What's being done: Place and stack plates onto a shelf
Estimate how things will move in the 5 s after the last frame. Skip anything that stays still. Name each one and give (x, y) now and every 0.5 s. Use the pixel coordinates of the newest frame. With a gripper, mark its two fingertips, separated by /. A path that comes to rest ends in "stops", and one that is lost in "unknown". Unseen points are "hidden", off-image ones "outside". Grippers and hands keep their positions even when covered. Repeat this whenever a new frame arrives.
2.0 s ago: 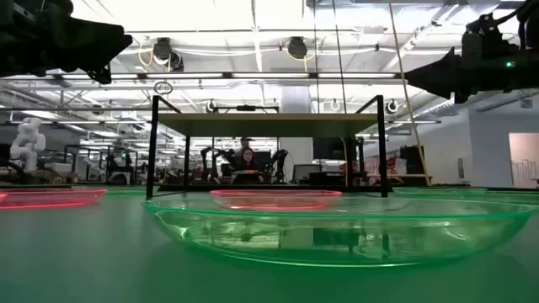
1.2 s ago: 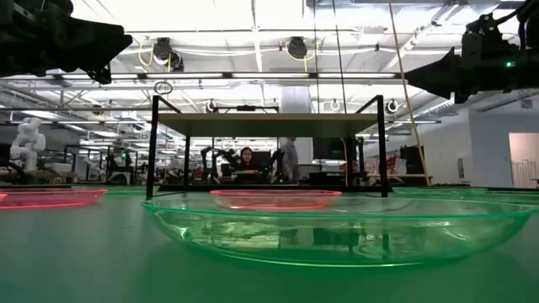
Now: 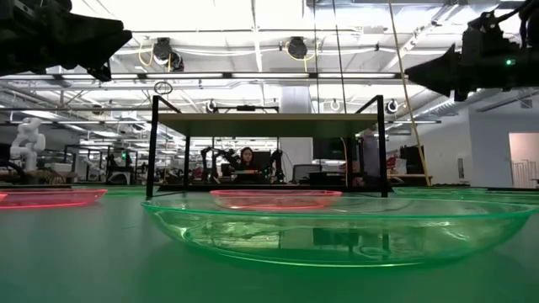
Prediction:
robot's right gripper: (405, 81)/(407, 87) (410, 55)/(409, 68) (413, 40)/(408, 54) (399, 75)/(397, 84) (413, 153)/(413, 154) (424, 187)/(427, 183) (427, 193)/(430, 190) (428, 191)/(428, 191) (418, 171)/(418, 171) (419, 164)/(419, 164) (429, 192)/(433, 186)

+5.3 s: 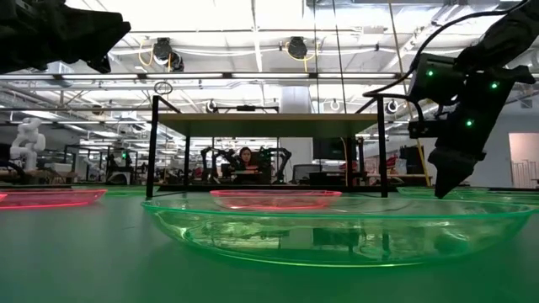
translucent green plate: (443, 193) (441, 184) (440, 175) (422, 120) (380, 86) (335, 87) (319, 100) (318, 110) stops
robot's left gripper: (129, 25)/(120, 17) (129, 25)/(120, 17) (129, 25)/(120, 17) (129, 25)/(120, 17) (129, 25)/(120, 16) (129, 25)/(120, 16) (129, 24)/(120, 16) (127, 16)/(118, 7) (127, 16)/(118, 7) (127, 16)/(118, 6) (139, 26)/(136, 21)
robot's right gripper: (434, 197)/(438, 192) (439, 196)/(439, 196) (415, 161)/(415, 161) (397, 105)/(397, 105) (361, 53)/(361, 53) (316, 56)/(316, 56) (303, 94)/(303, 94) (299, 94)/(301, 94) (302, 37)/(304, 40) outside outside/(356, 1)

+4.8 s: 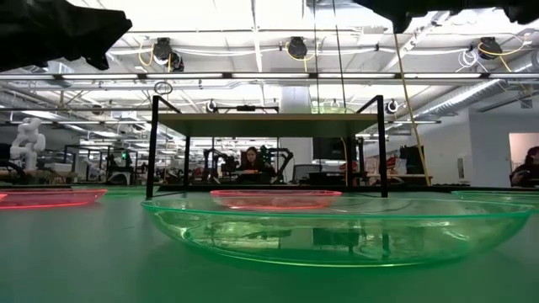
translucent green plate: (109, 191) (109, 191) (109, 191) (109, 191) (109, 191) (109, 191) (109, 191) (109, 191) (108, 188) (125, 150) (153, 91)
robot's left gripper: (132, 24)/(125, 17) (155, 41)/(153, 37) (159, 69)/(158, 68) (137, 112)/(138, 111) (122, 158)/(123, 162) (124, 175)/(122, 181) (118, 180)/(117, 186) (114, 192)/(113, 199) (113, 195)/(113, 195) (128, 141)/(128, 142) (158, 83)/(158, 83)
robot's right gripper: outside (360, 1)/(358, 8) (360, 1)/(358, 8) (360, 1)/(358, 7) outside stops

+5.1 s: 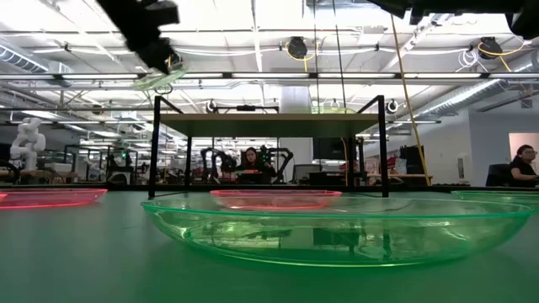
translucent green plate: (158, 79) (229, 70) (289, 74) (320, 89) (321, 105) (320, 112) stops
robot's left gripper: (173, 73)/(173, 73) (242, 58)/(242, 58) (294, 68)/(294, 68) (305, 86)/(304, 88) (304, 88)/(302, 92) (291, 65)/(289, 73) (242, 41)/(244, 43) (223, 32)/(227, 31) (235, 30)/(238, 25) (235, 15)/(238, 9) (235, 19)/(237, 14)
robot's right gripper: outside outside outside outside outside outside outside outside outside/(385, 2) (379, 16)/(379, 22) (383, 53)/(384, 58)

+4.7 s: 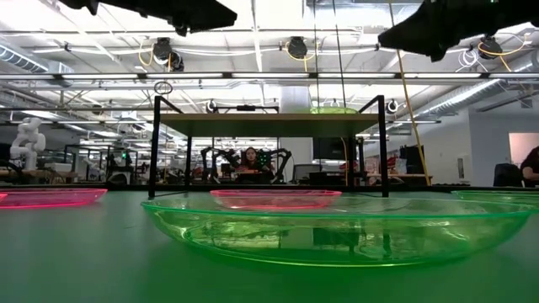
robot's left gripper: (235, 22)/(237, 17) (234, 28)/(236, 24) (234, 23)/(235, 14) (245, 24)/(246, 15) (249, 18)/(251, 10) (250, 7)/outside stops
robot's right gripper: (380, 38)/(381, 43) (386, 52)/(385, 58) (390, 43)/(386, 51) (389, 79)/(387, 85) (392, 108)/(392, 114) (379, 113)/(380, 118) (407, 150)/(407, 154) (454, 129)/(452, 134) outside/(537, 182) outside outside

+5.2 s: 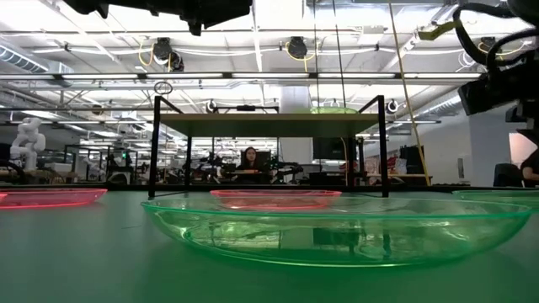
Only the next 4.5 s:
translucent green plate: (512, 199) (472, 132) (365, 62) (343, 81) (331, 92) (334, 91) (332, 90) (327, 93) (328, 101) (325, 109)
robot's left gripper: (250, 8)/outside (250, 4)/outside (250, 2)/outside outside outside outside outside stops
robot's right gripper: outside (471, 104)/(471, 104) (364, 42)/(364, 42) (319, 68)/(319, 68) (317, 88)/(317, 88) (325, 77)/(325, 77) (327, 68)/(327, 68) (320, 66)/(320, 66) (323, 95)/(323, 95) (309, 97)/(310, 96)

